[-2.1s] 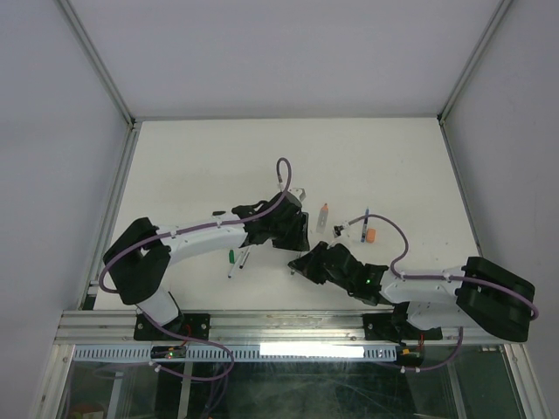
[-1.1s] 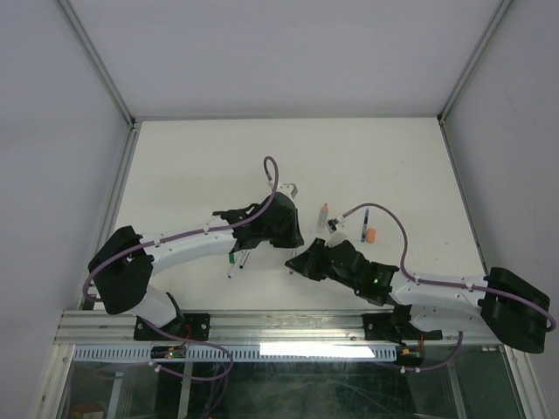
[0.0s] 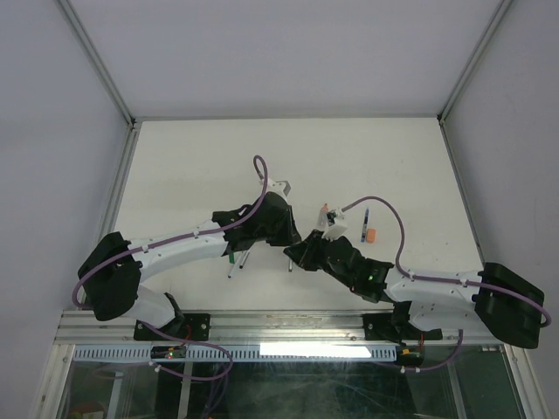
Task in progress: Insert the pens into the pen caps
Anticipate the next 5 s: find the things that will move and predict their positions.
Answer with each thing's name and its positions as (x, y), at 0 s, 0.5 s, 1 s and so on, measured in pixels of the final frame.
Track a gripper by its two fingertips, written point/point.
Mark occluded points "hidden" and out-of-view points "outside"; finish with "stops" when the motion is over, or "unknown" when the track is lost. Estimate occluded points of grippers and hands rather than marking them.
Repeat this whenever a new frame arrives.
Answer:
white pen with green tip: (290, 250) (289, 249) (298, 254) (304, 260) (303, 262) (301, 264) (302, 266) (303, 267) (305, 268) (310, 267) (336, 258)
robot's left gripper: (297, 239)/(300, 239) (284, 233)/(294, 233) (229, 234)/(240, 231) (215, 242)/(227, 240) (213, 241)/(225, 239) (216, 242)/(231, 237) (224, 245)/(234, 241) (227, 254)/(235, 251) (230, 255)/(234, 254) (237, 245)/(240, 245) (280, 267)/(283, 268)
robot's right gripper: (286, 249)/(288, 249) (285, 246)/(286, 246) (298, 258)/(299, 258) (301, 264)/(302, 264) (300, 268)/(300, 268) (299, 269)/(300, 269) (301, 271)/(301, 271) (301, 272)/(301, 272) (302, 274)/(303, 274) (308, 271)/(308, 271) (350, 246)/(350, 246)

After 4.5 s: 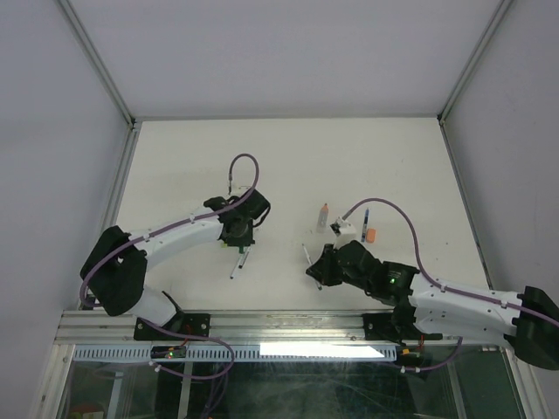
white pen with green tip: (312, 266) (338, 258) (360, 251) (355, 252) (349, 252) (343, 252) stops
dark green pen cap: (241, 248) hidden hidden hidden hidden (284, 262) stops
robot's left gripper: (239, 244)/(243, 244) (281, 267)/(284, 269) (278, 266)/(290, 275) (273, 273)/(285, 280) (269, 266)/(280, 273) (261, 255)/(273, 260) (267, 252)/(278, 258) (276, 250)/(290, 253) (276, 255)/(292, 256) (276, 258)/(289, 259) (281, 259)/(285, 259)
robot's right gripper: (309, 270)/(310, 270) (351, 246)/(352, 246) (357, 251)/(358, 251) (351, 254)/(352, 255) (344, 255)/(345, 255) (339, 254)/(340, 254) stops

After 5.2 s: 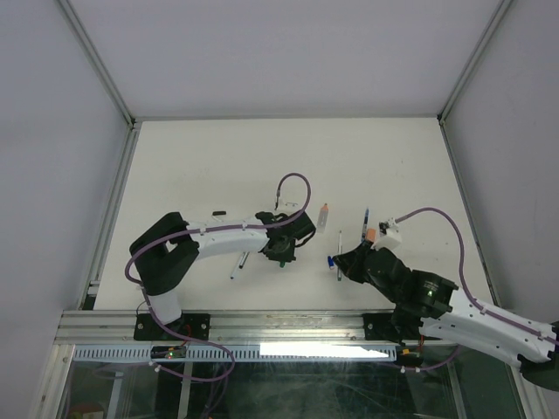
white pen with green tip: (340, 256) (316, 274) (301, 280) (296, 283) (294, 285) (294, 285) (291, 284) (291, 284) (289, 283) (287, 281) (286, 278)
robot's right gripper: (336, 259)/(337, 259) (312, 278)/(312, 278) (296, 283)/(297, 283) (296, 288)/(296, 288) (292, 289)/(293, 289) (291, 288)/(291, 288) (288, 288)/(289, 288) (287, 288)/(288, 288) (286, 287)/(286, 287) (284, 286)/(285, 286) (284, 281)/(284, 281)

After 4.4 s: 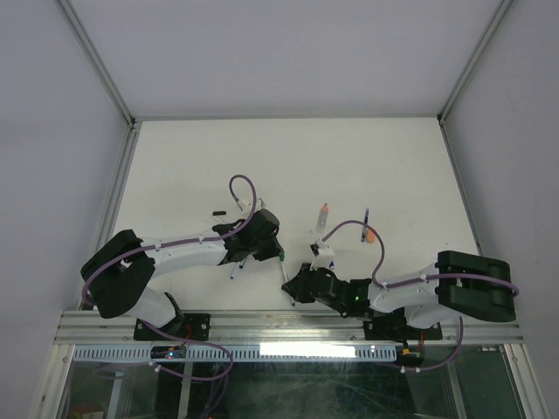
white pen with green tip: (287, 282) (286, 278) (285, 275) (284, 272) (288, 267) (297, 248) (280, 235) (278, 228) (283, 224) (287, 224) (287, 212)
dark green pen cap: (281, 256) (281, 254) (281, 253) (280, 251) (285, 247) (295, 225) (273, 212) (270, 207) (276, 203) (280, 203) (280, 193)
robot's left gripper: (279, 251)/(282, 250) (279, 251)/(282, 250) (279, 251)/(282, 250) (277, 249)/(280, 248) (274, 244)/(284, 240) (268, 212)/(288, 208) (271, 191)/(292, 189) (270, 190)/(289, 187) (277, 190)/(290, 189) (283, 192)/(286, 192) (284, 188)/(286, 188)
robot's right gripper: (284, 286)/(285, 286) (284, 282)/(284, 282) (282, 276)/(282, 276) (281, 271)/(281, 271) (285, 268)/(285, 268) (291, 251)/(291, 251) (276, 236)/(276, 236) (275, 232)/(276, 231) (279, 228)/(279, 227) (283, 226)/(283, 226) (285, 217)/(285, 217)

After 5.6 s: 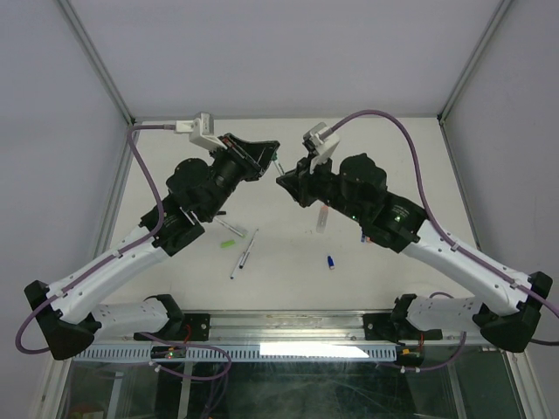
white pen with green tip: (282, 173) (283, 178) (288, 193) (304, 197) (329, 213) (347, 220) (350, 224) (350, 225) (350, 225) (350, 225) hidden
dark green pen cap: (273, 155) (273, 159) (281, 172) (291, 167) hidden hidden hidden hidden hidden hidden hidden
robot's left gripper: (278, 148)/(281, 147) (270, 139)/(273, 138) (284, 174)/(288, 174) (278, 209)/(292, 212) (244, 203)/(261, 201) (228, 203)/(244, 200) (226, 204)/(243, 202) (221, 202)/(238, 200) (225, 205)/(240, 204) (237, 228)/(251, 229) (242, 239)/(256, 242)
robot's right gripper: (281, 173)/(282, 173) (274, 164)/(275, 164) (284, 202)/(285, 202) (301, 199)/(301, 199) (327, 214)/(327, 214) (350, 219)/(350, 219) (351, 229)/(352, 229) (349, 227)/(353, 228) (344, 212)/(350, 214) (338, 229)/(344, 231) (335, 238)/(341, 239)

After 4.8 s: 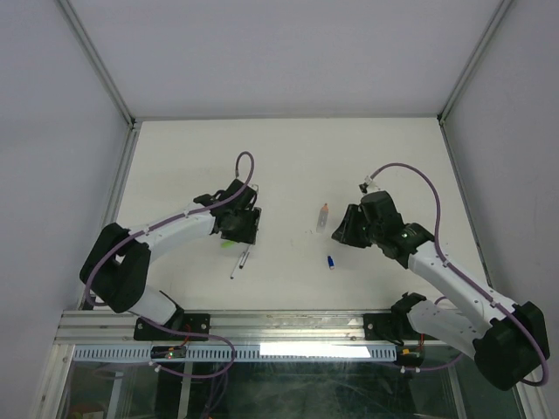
black pen cap: hidden hidden (219, 213) (219, 213) (219, 213) (218, 212) hidden hidden hidden hidden (275, 254)
robot's left gripper: (239, 239)/(254, 242) (240, 224)/(255, 226) (207, 206)/(231, 205) (204, 211)/(226, 209) (208, 214)/(228, 212) (212, 213)/(224, 212) (214, 202)/(227, 201) (265, 235)/(277, 241) (268, 252)/(279, 262) (267, 246)/(281, 260) (252, 222)/(270, 230)

